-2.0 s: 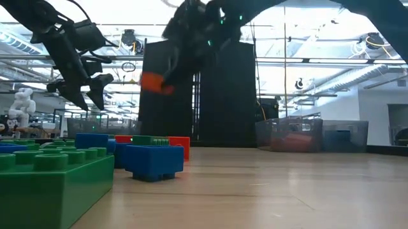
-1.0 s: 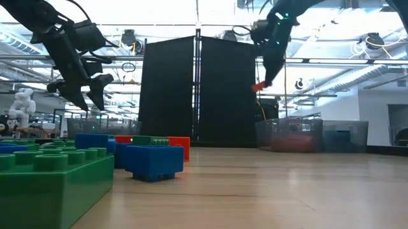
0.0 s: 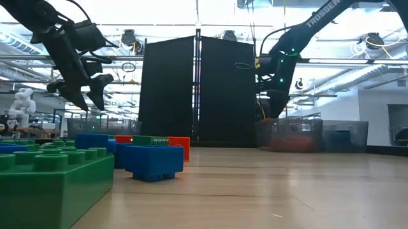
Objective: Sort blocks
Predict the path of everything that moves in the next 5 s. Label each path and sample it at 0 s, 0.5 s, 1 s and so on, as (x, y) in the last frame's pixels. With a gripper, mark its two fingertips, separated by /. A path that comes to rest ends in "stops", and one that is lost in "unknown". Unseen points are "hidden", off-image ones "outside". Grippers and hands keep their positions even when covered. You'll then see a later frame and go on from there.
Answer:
flat red block: (274, 126) (277, 135) stops
square red block: (178, 149) (178, 149) (178, 149) (178, 149) (178, 149) (177, 148) (175, 148) (182, 133) (224, 83) (264, 101) (270, 120)
robot's right gripper: (271, 124)/(271, 123) (275, 123)/(275, 124) (252, 38)/(248, 45) (210, 13)/(201, 21) (183, 71)/(168, 79) (174, 102)/(156, 109) (174, 161)/(162, 162) (178, 154)/(176, 155) (221, 80)/(220, 81) (269, 112)/(268, 112) (279, 129)/(278, 130)

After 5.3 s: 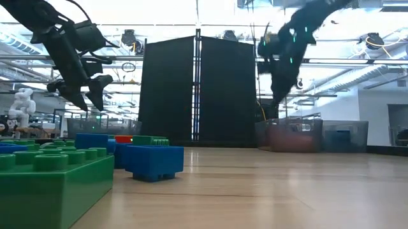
long green block: (150, 149) (150, 149) (150, 149) (150, 149) (151, 149) (152, 149) (158, 149) (161, 145) (158, 87) (157, 70) (157, 37)
square red block: (126, 146) (126, 146) (126, 146) (126, 146) (129, 145) (132, 145) (128, 152) (130, 151) (142, 148) stops
blue block: (124, 156) (124, 156) (124, 156) (124, 156) (120, 151) (114, 146) (110, 154) stops
green block: hidden hidden hidden hidden hidden (74, 146) (52, 146) stops
robot's left gripper: (87, 110)/(102, 110) (87, 110)/(102, 110) (87, 110)/(102, 110) (87, 110)/(102, 110) (87, 110)/(102, 110) (87, 110)/(102, 110) (88, 109)/(102, 110) (87, 109)/(102, 110) (87, 109)/(101, 110) (87, 109)/(102, 110) (144, 68)/(147, 54)
robot's right gripper: (273, 109)/(272, 112) (221, 15)/(212, 23) (193, 53)/(178, 56) (176, 93)/(154, 90) (156, 111)/(135, 105) (163, 146)/(139, 140) (182, 163)/(168, 161) (181, 159)/(174, 159) (172, 96)/(169, 97) (159, 76)/(161, 77) (156, 42)/(158, 44)

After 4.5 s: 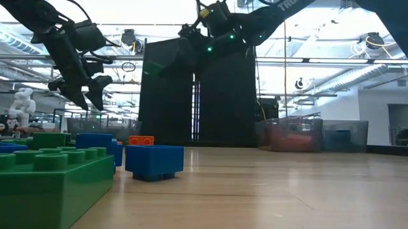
long green block: (157, 70) (157, 37) (149, 24) (141, 11) (136, 1) (138, 1) (144, 10) (147, 43) (121, 107) (119, 128) hidden
robot's left gripper: (87, 109)/(102, 110) (144, 68)/(147, 54) (149, 15)/outside (150, 20)/(147, 3) (149, 12)/outside (149, 5)/outside (149, 3)/outside (143, 57)/(145, 54) (117, 105)/(122, 105) (115, 109)/(131, 107) (117, 108)/(125, 100)
robot's right gripper: (159, 76)/(161, 77) (156, 42)/(158, 44) (159, 23)/(161, 24) (157, 18)/(158, 19) (152, 11)/(154, 13) (151, 8)/(152, 10) (150, 7)/(153, 12) (178, 32)/(182, 36) (186, 37)/(190, 42) (188, 35)/(190, 41) (206, 16)/(205, 23)

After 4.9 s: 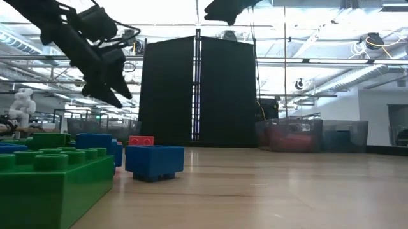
small green block: (133, 149) (133, 149) (133, 149) hidden (191, 151) (194, 151) (197, 151) (194, 151) (187, 150) stops
robot's left gripper: (121, 107)/(130, 98) (109, 110)/(119, 105) stops
robot's right gripper: (202, 12)/(202, 19) (164, 55)/(159, 63) (121, 114)/(123, 119) (130, 154)/(133, 158) (159, 146)/(158, 151) (191, 110)/(185, 117) (194, 134)/(191, 139) (203, 136)/(201, 142) (187, 138)/(190, 138) (182, 132)/(177, 133) (187, 135)/(179, 135)

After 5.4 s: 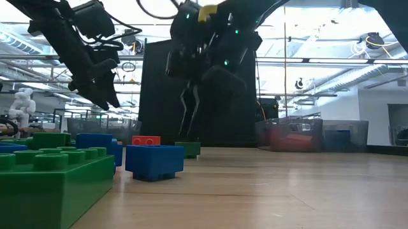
small green block: (187, 150) (187, 150) (184, 102) (182, 63) hidden hidden hidden hidden hidden hidden hidden
robot's left gripper: (108, 109)/(118, 106) (109, 109)/(119, 106) (119, 103)/(130, 98) (159, 55)/(164, 32) (164, 9)/outside (165, 3)/outside outside outside outside outside outside
robot's right gripper: (190, 141)/(182, 140) (190, 164)/(185, 160) (185, 152)/(184, 150) (179, 54)/(181, 55) (171, 14)/(175, 14) outside outside outside outside stops

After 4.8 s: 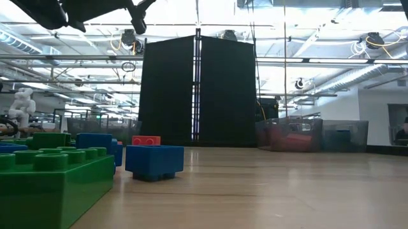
small green block: hidden hidden hidden (120, 95) (114, 113) hidden hidden hidden hidden hidden hidden
square red block: (146, 149) (146, 149) (146, 149) (146, 149) (146, 149) (146, 149) (146, 149) (146, 149) (146, 149) (175, 150) (204, 153)
robot's left gripper: outside outside outside (123, 96)/(130, 93) (108, 113)/(118, 111) (115, 116)/(132, 109) (111, 114)/(124, 101) (111, 111)/(125, 99) stops
robot's right gripper: outside outside outside (192, 4)/outside (196, 12)/(203, 9) (193, 11)/(196, 13) (165, 54)/(160, 62) (121, 99)/(124, 113) (125, 125)/(136, 130) (152, 156)/(160, 154) (169, 166)/(176, 162)

